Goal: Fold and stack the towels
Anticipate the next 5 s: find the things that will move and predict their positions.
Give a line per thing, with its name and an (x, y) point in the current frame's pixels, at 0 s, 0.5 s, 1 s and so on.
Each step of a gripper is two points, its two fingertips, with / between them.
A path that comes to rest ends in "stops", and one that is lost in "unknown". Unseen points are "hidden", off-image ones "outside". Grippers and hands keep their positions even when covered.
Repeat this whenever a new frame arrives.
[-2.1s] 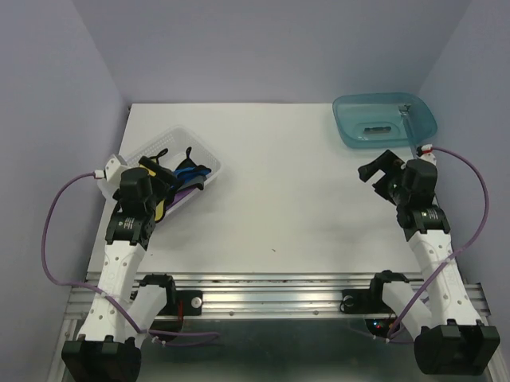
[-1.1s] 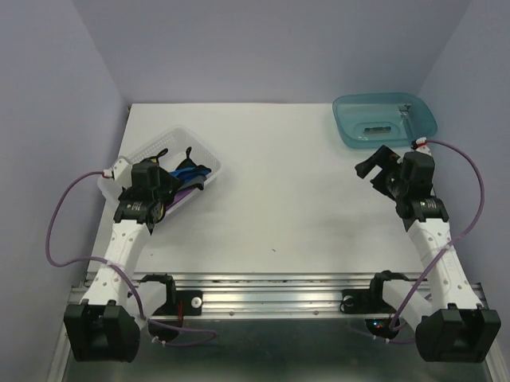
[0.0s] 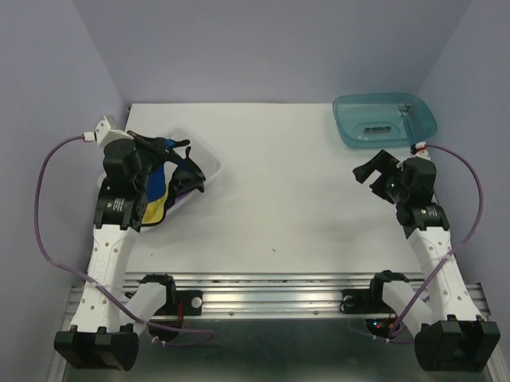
blue and dark grey towel: (163, 168) (247, 152) (286, 195) (287, 200) (287, 200) (287, 200) (287, 200) (288, 202) (288, 203) (287, 191) (287, 188)
robot's left gripper: (164, 139)/(164, 139) (263, 103)/(263, 103) (232, 211)/(254, 204) (227, 213)/(250, 208) (243, 202)/(268, 201) (239, 208)/(255, 208) (247, 205)/(247, 205) (250, 211)/(250, 211) (254, 215)/(254, 215) (258, 171)/(258, 171) (252, 124)/(252, 124)
robot's right gripper: (354, 169)/(374, 182) (358, 170)/(380, 182) (351, 184)/(373, 195) (309, 213)/(333, 217) (310, 214)/(335, 222) (307, 215)/(331, 223) (301, 222)/(325, 228) (303, 225)/(320, 230) (313, 228)/(313, 228) (317, 179)/(317, 179) (327, 137)/(327, 137)

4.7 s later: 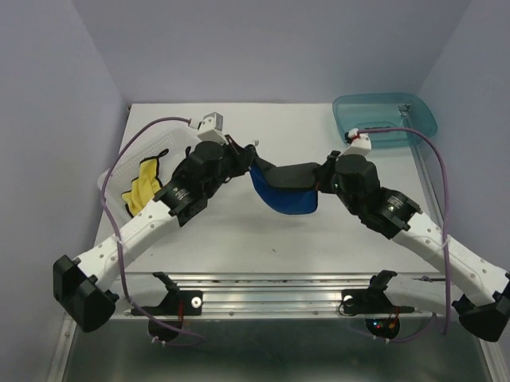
blue and dark grey towel: (286, 186) (288, 189) (290, 192) (291, 194) stops
robot's left gripper: (252, 152)/(252, 152) (255, 109)/(255, 109) (241, 223)/(265, 218) (261, 187)/(286, 185) (254, 209)/(277, 207) (257, 212)/(280, 210) (242, 138)/(265, 139) (249, 152)/(267, 156) (251, 156)/(264, 159) (253, 161)/(264, 164) (259, 163)/(259, 163)
robot's right gripper: (317, 167)/(317, 167) (327, 118)/(327, 118) (323, 206)/(349, 212) (315, 195)/(341, 201) (305, 197)/(328, 204) (306, 194)/(330, 201) (319, 167)/(343, 174) (318, 170)/(342, 176) (321, 172)/(345, 179) (322, 174)/(346, 181) (321, 169)/(345, 176)

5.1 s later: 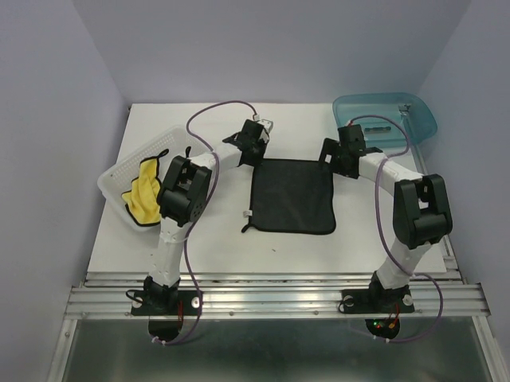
blue and dark grey towel: (292, 197) (292, 197) (292, 196) (291, 196) (291, 205) (291, 213) stops
robot's left gripper: (259, 163)/(259, 163) (259, 163)/(259, 163) (259, 163)/(259, 163) (255, 160)/(255, 160) (254, 181)/(254, 181) (253, 195)/(253, 195) (252, 206)/(252, 206) (253, 211)/(256, 211) (240, 214)/(262, 215) (242, 214)/(259, 214) (252, 214)/(252, 214)
robot's right gripper: (321, 167)/(344, 173) (326, 162)/(336, 163) (331, 164)/(331, 164) (331, 160)/(331, 160) (332, 175)/(332, 175) (334, 194)/(334, 194) (336, 202)/(336, 202) (332, 213)/(335, 214) (327, 211)/(347, 217) (328, 217)/(342, 221) (331, 218)/(333, 219)

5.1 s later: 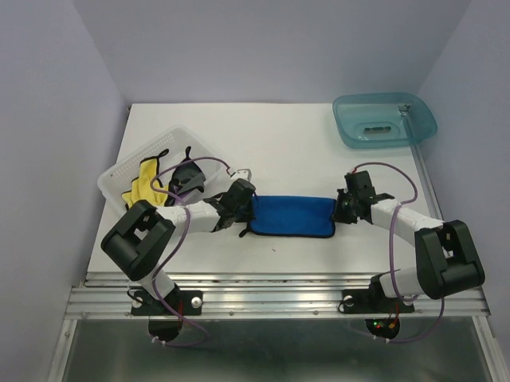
blue and dark grey towel: (292, 216) (294, 214) (286, 216) (284, 217) stops
robot's left gripper: (252, 214)/(252, 214) (256, 214)/(256, 214) (263, 216)/(263, 216) (263, 218)/(263, 218) (263, 218)/(263, 218) (263, 219)/(263, 219) (254, 220)/(259, 219) (244, 221)/(265, 217) (256, 216)/(265, 215) (261, 217)/(261, 217) (262, 217)/(262, 217)
robot's right gripper: (331, 218)/(332, 218) (329, 211)/(329, 211) (298, 208)/(298, 208) (274, 218)/(274, 218) (265, 216)/(265, 216) (264, 217)/(264, 217) (258, 216)/(267, 218) (258, 197)/(281, 200) (290, 210)/(314, 214) (288, 217)/(312, 221) (289, 212)/(307, 218)

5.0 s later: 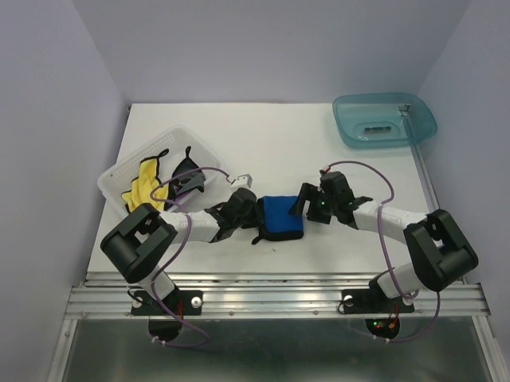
blue and dark grey towel: (281, 218) (282, 218) (284, 215) (304, 175) (323, 136) (345, 111) (355, 118) (360, 122) (365, 126) stops
robot's left gripper: (262, 217)/(262, 217) (264, 217)/(264, 217) (262, 218)/(268, 217) (250, 199)/(273, 198) (231, 190)/(256, 187) (224, 190)/(248, 187) (225, 188)/(249, 185) (227, 188)/(251, 185) stops
robot's right gripper: (289, 212)/(307, 218) (291, 215)/(297, 216) (298, 215)/(298, 215) (312, 168)/(312, 168) (337, 123)/(337, 123) (357, 101)/(357, 101) (368, 115)/(368, 115) (372, 126)/(372, 126) (378, 127)/(378, 127) (377, 126)/(387, 129) (381, 122)/(389, 124)

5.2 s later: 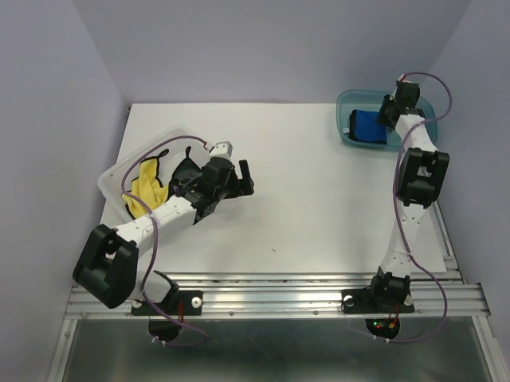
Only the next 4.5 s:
purple and dark grey towel: (184, 180) (184, 180) (184, 180) (184, 180) (184, 180) (184, 180) (184, 180) (184, 179) (181, 177) (212, 152)
robot's left gripper: (229, 186)/(252, 183) (230, 184)/(254, 181) (228, 180)/(252, 177) (191, 167)/(217, 156) (178, 181)/(201, 167) (185, 195)/(206, 180) (184, 201)/(204, 185) (191, 189)/(198, 183) (195, 174)/(195, 174) (202, 92)/(202, 92)
robot's right gripper: (379, 121)/(384, 122) (379, 123)/(384, 124) (376, 112)/(393, 116) (375, 115)/(400, 124) (366, 148)/(388, 159) (364, 150)/(386, 162) (363, 151)/(385, 163) (362, 152)/(385, 164) (362, 152)/(384, 164) (365, 149)/(386, 162)

